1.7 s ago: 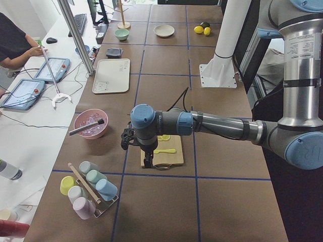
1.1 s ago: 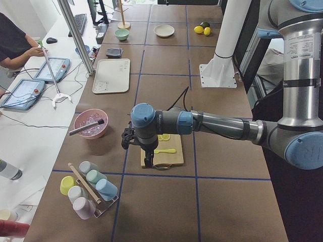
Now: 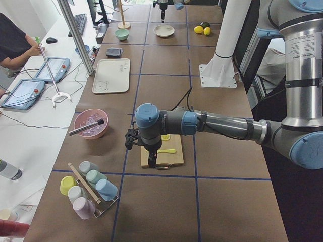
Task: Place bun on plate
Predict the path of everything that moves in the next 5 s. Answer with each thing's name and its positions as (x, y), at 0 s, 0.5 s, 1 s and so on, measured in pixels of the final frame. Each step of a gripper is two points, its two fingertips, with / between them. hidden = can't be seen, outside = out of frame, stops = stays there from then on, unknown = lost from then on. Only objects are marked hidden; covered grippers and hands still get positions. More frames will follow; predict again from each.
cream round plate: (164, 31) (164, 31) (162, 32) (160, 32) (158, 34) (153, 47) (153, 62) (155, 69) (156, 73) stops
left gripper: (152, 167)/(152, 163) (152, 167)/(152, 163) (152, 167)/(152, 163) (152, 167)/(152, 163) (152, 167)/(152, 163) (152, 167)/(152, 162) (151, 164)/(152, 159) (151, 160)/(151, 156) (154, 151)/(154, 146) (160, 133)/(161, 129) (165, 121)/(165, 117)
right gripper: (163, 23)/(163, 21) (164, 27)/(164, 25) (163, 28)/(163, 26) (161, 28)/(161, 26) (160, 29)/(160, 27) (157, 43)/(157, 40) (158, 57)/(158, 54) (159, 61)/(160, 59) (158, 55)/(160, 53) (154, 37)/(157, 34) (151, 23)/(155, 20)

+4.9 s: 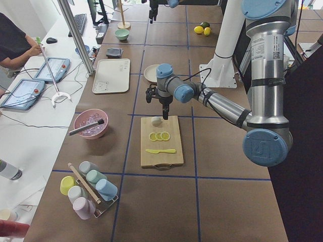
small white bun: (156, 121) (156, 121) (156, 121) (156, 121) (156, 121) (157, 116) (157, 95) (158, 75) (158, 70) stops
left gripper: (166, 120)/(166, 116) (162, 122)/(162, 118) (158, 125)/(158, 120) (156, 126)/(156, 120) (157, 126)/(157, 120) (158, 119)/(158, 115) (159, 98)/(158, 95) (160, 78)/(159, 75) (160, 73)/(159, 69) stops
right gripper: (151, 24)/(155, 21) (153, 20)/(155, 18) (154, 17)/(156, 15) stops

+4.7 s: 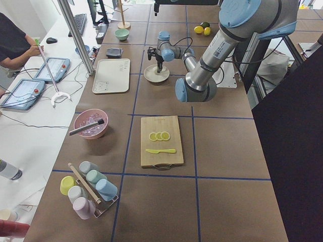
left gripper: (159, 73)/(159, 69) (159, 74)/(159, 69) (159, 82)/(159, 77) (159, 93)/(159, 89) (157, 106)/(158, 102) (145, 130)/(148, 128) (132, 155)/(138, 153) (135, 161)/(141, 159) (140, 163)/(145, 161) (145, 166)/(148, 163) (149, 169)/(151, 165)
right gripper: (155, 16)/(156, 15) (155, 16)/(156, 15) (156, 14)/(157, 13) (157, 12)/(158, 10) (158, 9)/(159, 8) outside outside outside outside outside outside

